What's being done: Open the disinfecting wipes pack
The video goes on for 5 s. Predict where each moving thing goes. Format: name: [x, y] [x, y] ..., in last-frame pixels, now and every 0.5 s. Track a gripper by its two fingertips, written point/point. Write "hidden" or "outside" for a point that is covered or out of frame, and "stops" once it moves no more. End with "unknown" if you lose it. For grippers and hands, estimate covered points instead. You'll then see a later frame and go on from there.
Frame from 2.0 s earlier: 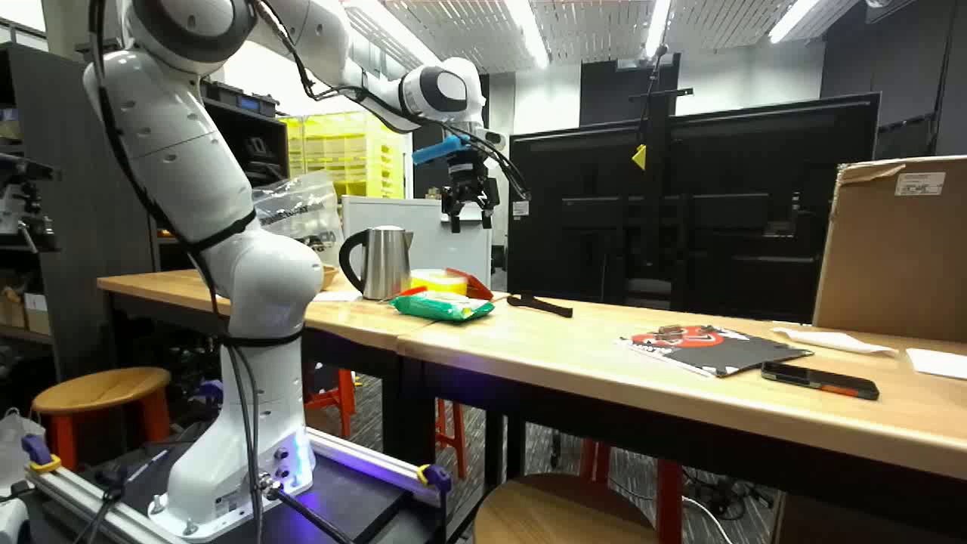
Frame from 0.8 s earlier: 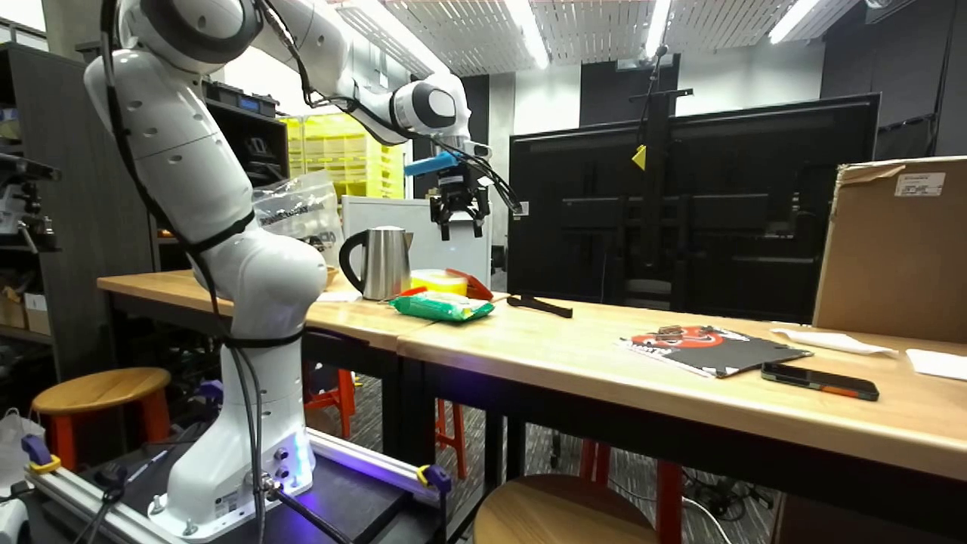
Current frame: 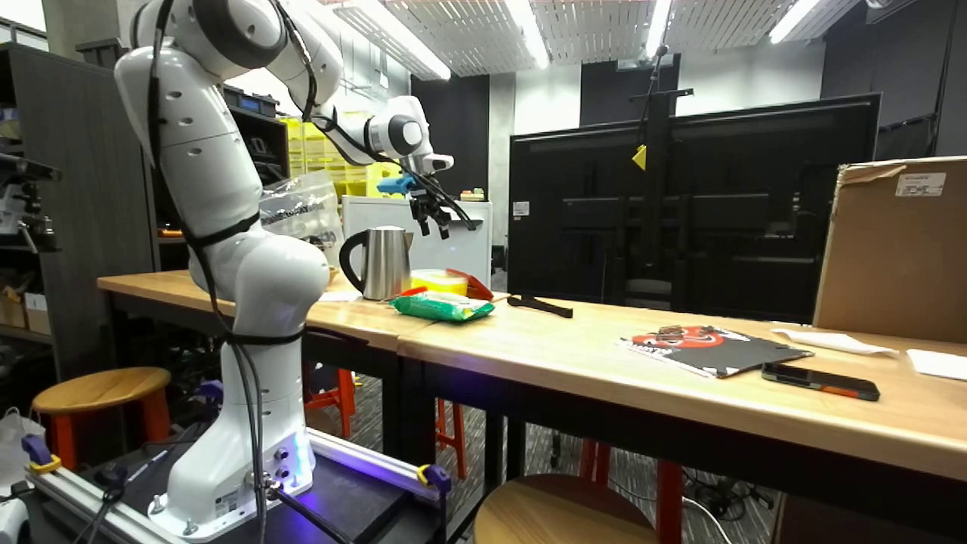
gripper: [445, 238]/[427, 235] [432, 233]/[426, 227] [418, 241]/[425, 236] [407, 256]/[424, 248] [392, 260]/[412, 254] [392, 260]/[412, 255] [396, 269]/[416, 264] [402, 282]/[422, 274] [415, 287]/[432, 276] [424, 284]/[439, 268] [423, 285]/[439, 269]

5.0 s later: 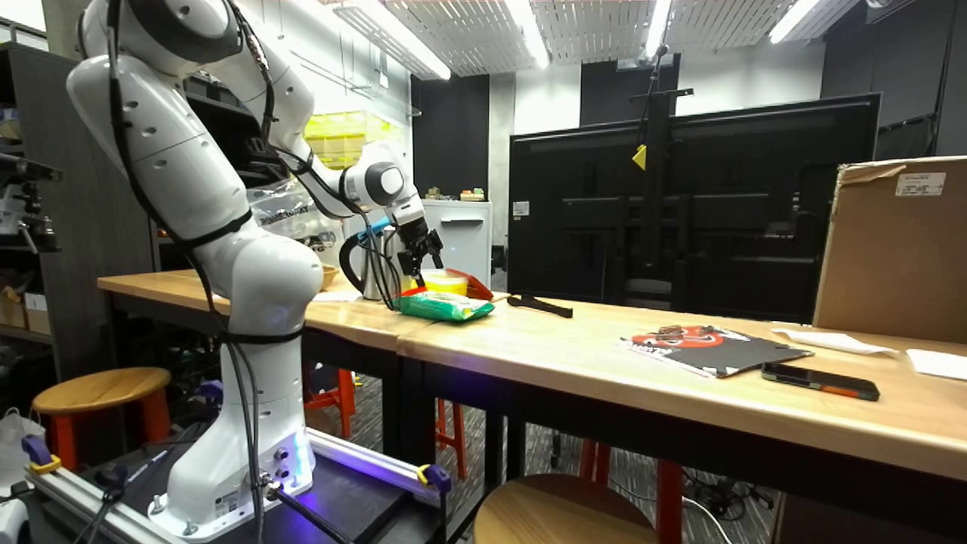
gripper: [423, 285]/[439, 269] [422, 285]/[438, 268] [425, 289]/[441, 273] [430, 293]/[445, 277] [435, 292]/[449, 275] [439, 293]/[452, 276] [441, 294]/[454, 277] [445, 294]/[457, 277] [448, 295]/[460, 278] [455, 283]/[466, 265] [464, 270]/[473, 252]

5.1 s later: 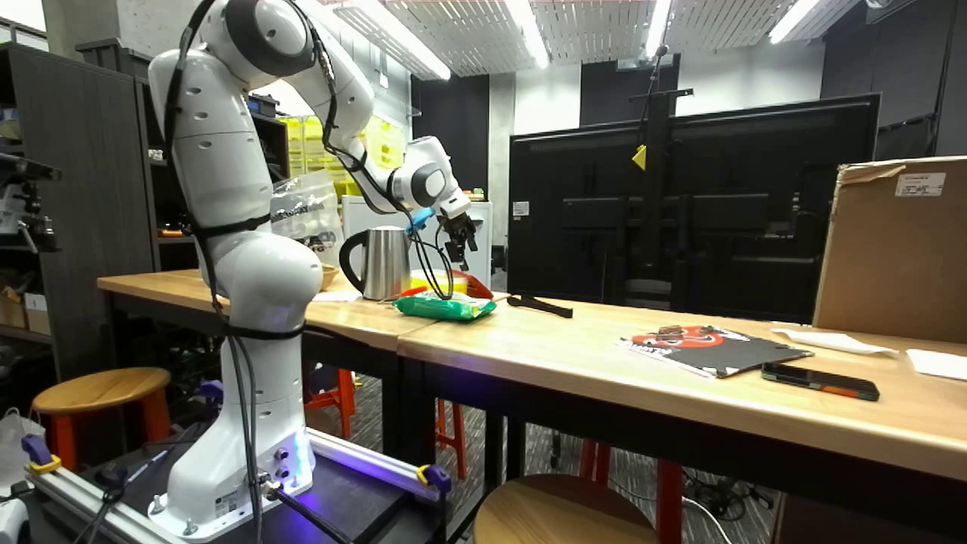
gripper: [466, 269]/[474, 251] [468, 270]/[476, 254] [449, 274]/[462, 262] [435, 272]/[450, 262] [425, 284]/[441, 276] [421, 292]/[438, 284] [423, 293]/[439, 284] [427, 294]/[443, 283] [433, 292]/[448, 281] stops

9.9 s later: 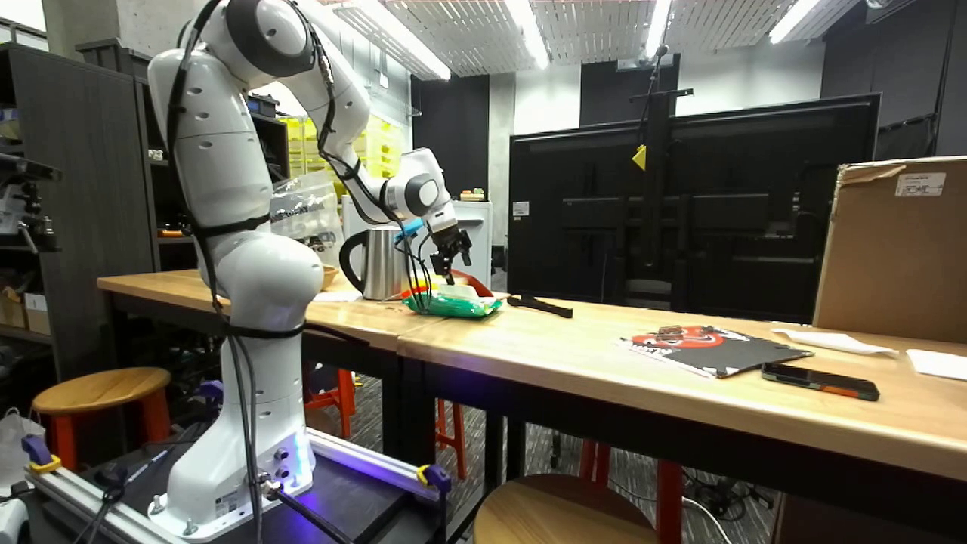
gripper: [452, 283]/[467, 266] [457, 278]/[472, 260] [458, 275]/[473, 255] [456, 273]/[472, 254] [457, 272]/[473, 252] [454, 269]/[470, 250] [435, 262]/[450, 244] [414, 261]/[430, 247] [394, 261]/[410, 250] [381, 264]/[396, 257] [382, 264]/[396, 258]

